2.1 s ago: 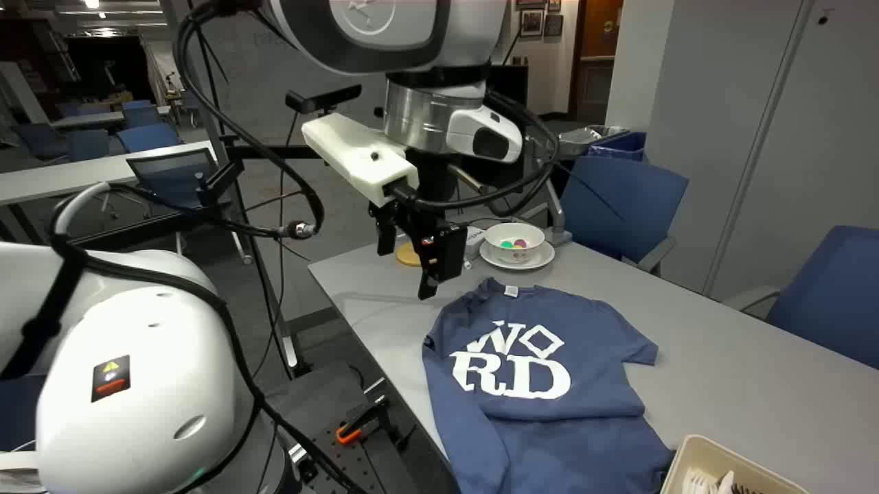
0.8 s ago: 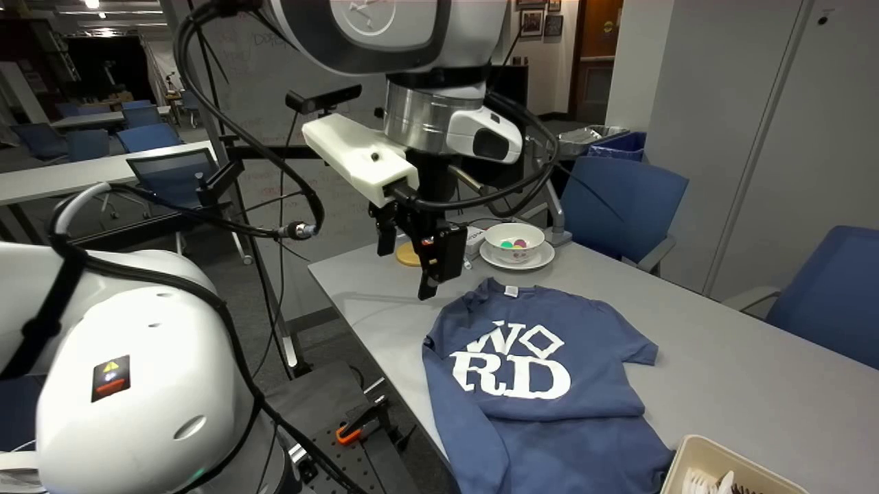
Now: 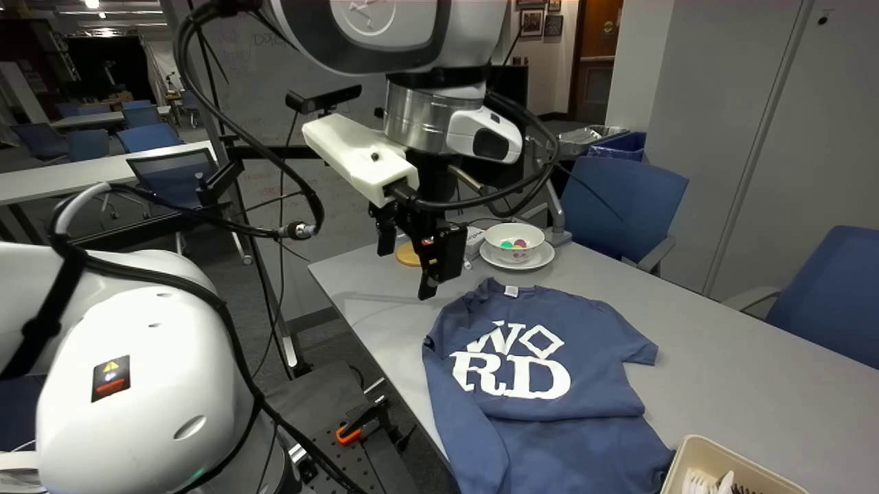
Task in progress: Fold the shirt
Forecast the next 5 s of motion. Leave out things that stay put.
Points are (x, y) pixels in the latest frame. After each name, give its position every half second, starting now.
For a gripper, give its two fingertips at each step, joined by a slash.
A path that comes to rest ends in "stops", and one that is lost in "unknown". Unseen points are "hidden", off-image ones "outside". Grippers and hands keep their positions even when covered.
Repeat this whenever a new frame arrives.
gripper: (427, 296)/(388, 257) (445, 296)/(406, 257) (518, 320)/(475, 278) (550, 371)/(510, 321) (549, 384)/(511, 333) (544, 417)/(510, 362) (549, 449)/(532, 386) (525, 484)/(525, 419) (516, 490)/(517, 426) (507, 487)/(517, 428) outside/(536, 454)

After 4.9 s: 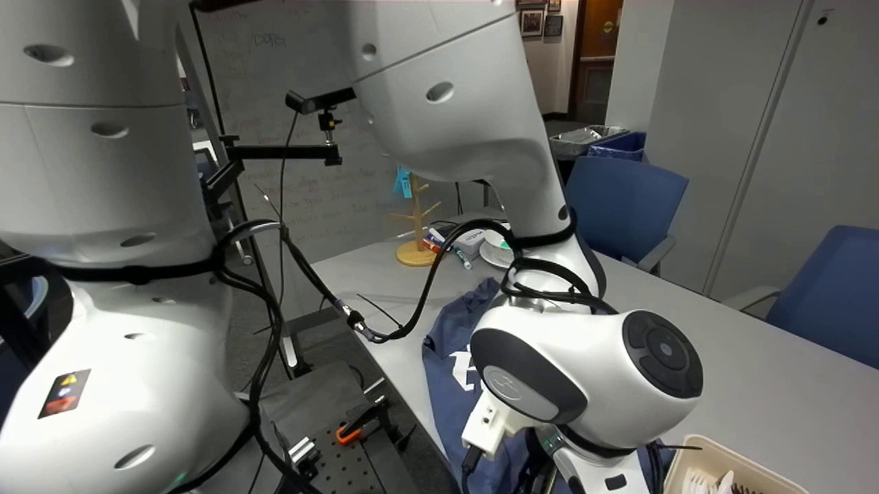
gripper: outside/(533, 443) outside/(533, 482) outside/(536, 487) outside/(533, 484) outside/(532, 478) outside/(539, 484) outside/(541, 470) outside/(541, 476) outside/(521, 469) (547, 493)/(497, 452) (549, 493)/(499, 452)

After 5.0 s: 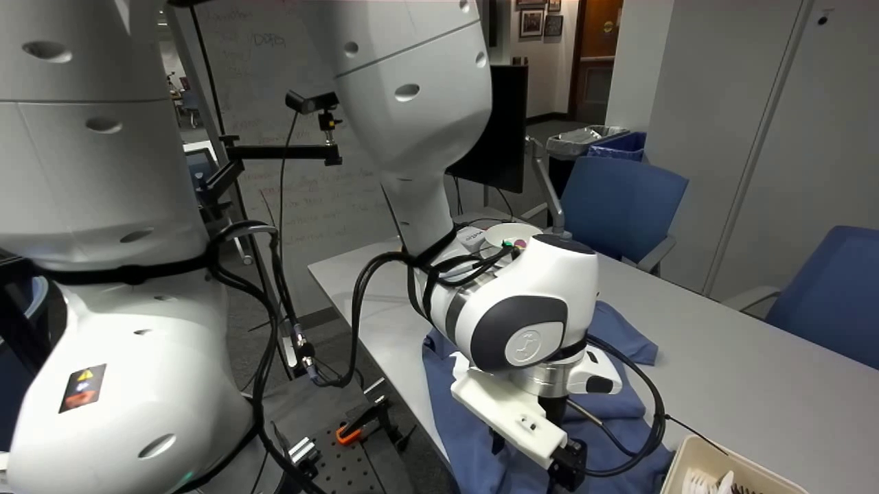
blue printed shirt: (541, 395) (541, 395) (541, 395) (542, 395) (542, 395) (545, 393) (549, 383) (542, 357) (533, 348) stops
gripper: (549, 493)/(499, 452) outside/(491, 467) outside/(489, 485) outside outside (538, 452)/(537, 451) (521, 343)/(520, 343) (470, 275)/(469, 275) (421, 262)/(420, 262) (434, 252)/(433, 252) (448, 282)/(435, 281)

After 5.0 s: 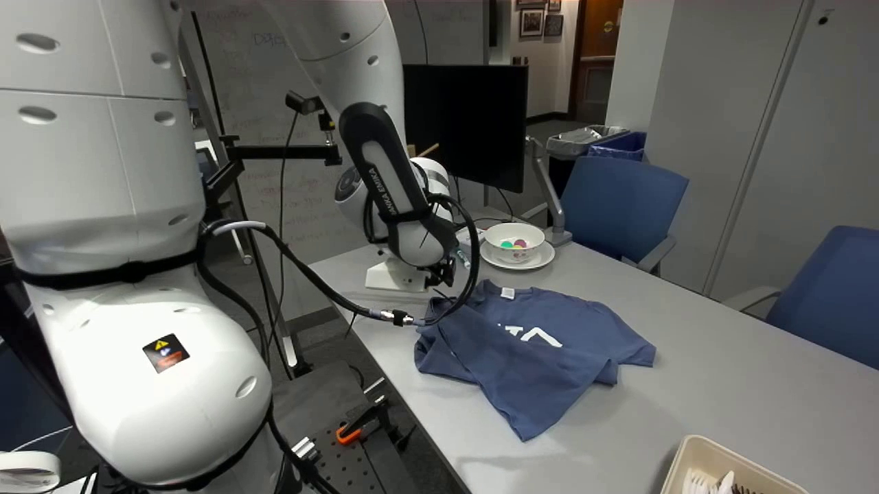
gripper: (448, 282)/(435, 281) (477, 317)/(442, 317) (504, 365)/(460, 366) (519, 367)/(472, 370) (531, 365)/(483, 366) (543, 364)/(496, 366) (540, 396)/(494, 394) (533, 423)/(488, 413) (525, 432)/(505, 425) (534, 416)/(534, 416) (547, 344)/(547, 344)

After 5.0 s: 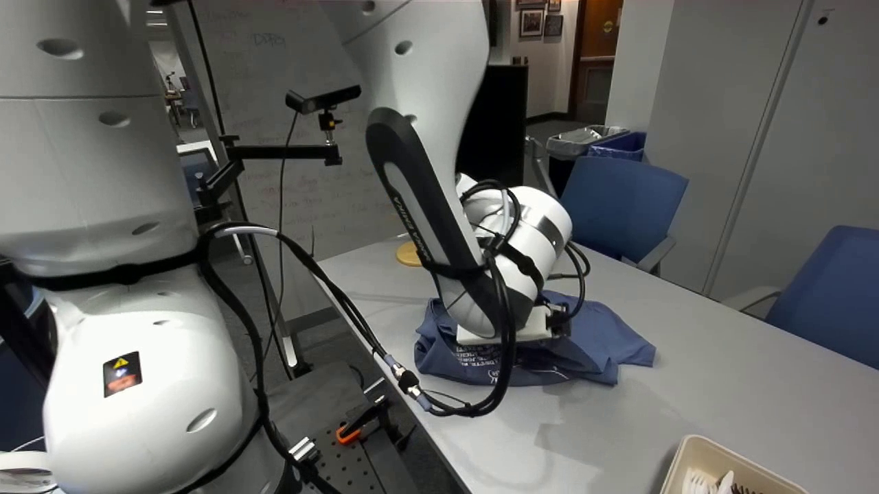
blue printed shirt: (529, 338) (529, 328) (529, 319) (531, 322) (529, 332) stops
gripper: (547, 344)/(547, 344) (525, 250)/(525, 250) (531, 218)/(531, 218) (563, 242)/(563, 242) (576, 250)/(559, 247) (559, 270)/(526, 265) (527, 310)/(488, 303) (504, 333)/(463, 323) (503, 336)/(462, 325) (501, 335)/(460, 326) (495, 322)/(455, 314)

